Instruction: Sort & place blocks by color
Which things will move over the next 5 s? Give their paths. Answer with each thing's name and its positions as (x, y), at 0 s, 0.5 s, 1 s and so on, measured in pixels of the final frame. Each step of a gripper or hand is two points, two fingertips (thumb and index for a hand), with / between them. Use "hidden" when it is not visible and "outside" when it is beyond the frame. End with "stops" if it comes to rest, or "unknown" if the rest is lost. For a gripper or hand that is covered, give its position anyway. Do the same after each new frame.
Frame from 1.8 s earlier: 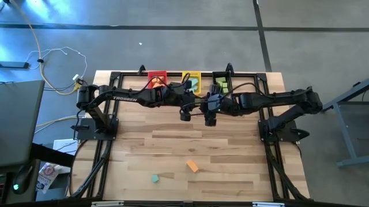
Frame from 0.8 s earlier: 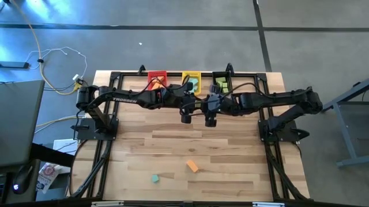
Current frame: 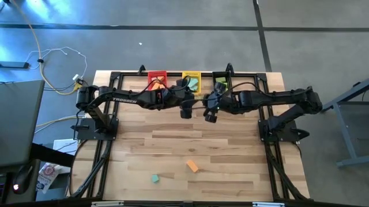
green block: (205, 101) hidden hidden hidden hidden (223, 86) stops
robot's left gripper: (197, 93)/(198, 101) (189, 98)/(189, 106) (181, 118)/(181, 126) (170, 135)/(170, 143) (163, 152)/(163, 161) (161, 163)/(156, 170) (161, 175)/(154, 181) (160, 176)/(154, 182) (159, 175)/(153, 180) (159, 175)/(154, 180) (159, 173)/(157, 176)
robot's right gripper: (204, 101)/(205, 98) (213, 87)/(216, 85) (220, 82)/(222, 80) (221, 82)/(224, 79) (220, 82)/(224, 79) (213, 83)/(217, 79) (205, 82)/(209, 78) (205, 83)/(209, 79) stops

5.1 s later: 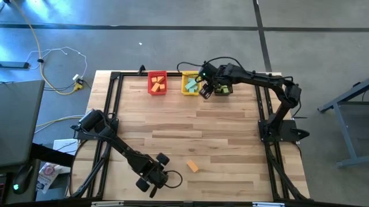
human hand: outside outside outside outside outside outside (158, 206)/(160, 201) (157, 197)/(159, 190) (157, 192)/(159, 184) (157, 191)/(156, 182) (152, 197)/(149, 188)
robot's left gripper: (160, 172)/(157, 176) (165, 153)/(163, 157) (169, 132)/(167, 135) (179, 117)/(178, 120) (188, 105)/(186, 108) (187, 101)/(186, 105) (187, 89)/(186, 93) (189, 81)/(189, 85) (189, 79)/(189, 84) (187, 72)/(188, 80) (184, 75)/(185, 82)
robot's right gripper: (206, 87)/(210, 83) (206, 107)/(209, 102) (205, 122)/(208, 116) (208, 131)/(211, 126) (207, 125)/(211, 121) (202, 108)/(207, 103) (201, 98)/(207, 94) (205, 110)/(210, 106) (207, 119)/(211, 115) (208, 116)/(212, 112) (200, 125)/(204, 120)

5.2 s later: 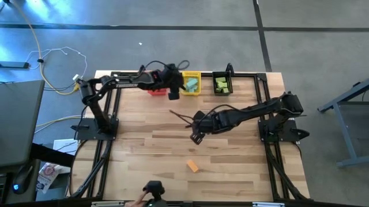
orange block: (192, 166) (192, 166) (192, 166) (192, 166) hidden hidden hidden hidden hidden (189, 149) (184, 142)
robot's left gripper: (179, 77)/(180, 84) (169, 79)/(171, 87) (166, 75)/(168, 83) (166, 75)/(169, 83) (164, 75)/(168, 82) (160, 78)/(164, 85) (160, 78)/(164, 85) (160, 78)/(164, 85) (163, 80)/(165, 88) (170, 94)/(168, 102) (173, 108)/(169, 116)
robot's right gripper: (196, 129)/(200, 125) (182, 145)/(186, 140) (181, 152)/(185, 147) (186, 160)/(190, 155) (190, 165)/(195, 160) (189, 168)/(194, 163) (190, 168)/(194, 163) (193, 170)/(196, 166) (191, 166)/(194, 163) (188, 153)/(191, 151) (187, 140)/(189, 137)

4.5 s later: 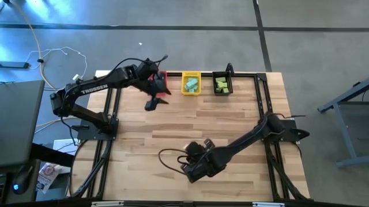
orange block: (189, 149) (184, 142) (179, 134) (174, 126) (174, 126) (166, 110) (160, 86) stops
robot's left gripper: (170, 94)/(168, 102) (173, 108)/(169, 116) (177, 119)/(172, 127) (177, 122)/(172, 130) (176, 124)/(173, 128) (171, 109)/(170, 113) (156, 75)/(158, 79) (155, 73)/(157, 77) (156, 78)/(159, 83) (160, 75)/(163, 80) (167, 88)/(168, 94)
robot's right gripper: (188, 153)/(191, 151) (187, 140)/(189, 137) (178, 133)/(180, 129) (175, 129)/(177, 126) (173, 130)/(176, 126) (175, 128)/(179, 121) (182, 126)/(187, 120) (183, 126)/(188, 119) (183, 126)/(188, 120) (184, 125)/(189, 120) (187, 120)/(192, 115)

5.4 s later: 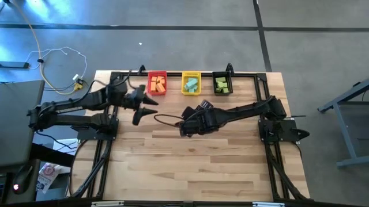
robot's left gripper: (159, 104)/(158, 111) (146, 111)/(145, 117) (142, 115)/(141, 122) (145, 117)/(144, 124) stops
robot's right gripper: (190, 117)/(194, 111) (191, 109)/(195, 103) (195, 104)/(199, 98) (204, 107)/(207, 101) (212, 106)/(215, 99) (216, 112)/(219, 106) (227, 110)/(229, 105) (232, 110)/(234, 104) stops

